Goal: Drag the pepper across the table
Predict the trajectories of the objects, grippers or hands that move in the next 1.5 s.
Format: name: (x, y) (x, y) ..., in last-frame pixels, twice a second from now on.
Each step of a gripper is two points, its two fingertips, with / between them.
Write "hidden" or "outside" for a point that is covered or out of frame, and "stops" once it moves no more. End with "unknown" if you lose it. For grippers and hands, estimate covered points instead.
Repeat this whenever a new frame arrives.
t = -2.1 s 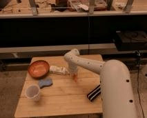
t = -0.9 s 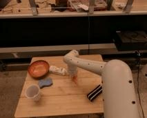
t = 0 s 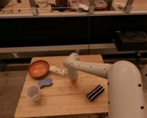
red pepper: (74, 82) (74, 85) (74, 88) (74, 90)
robot's right gripper: (73, 82)/(72, 82) (73, 84)/(72, 85) (73, 87)/(72, 88) (72, 90)/(71, 90)

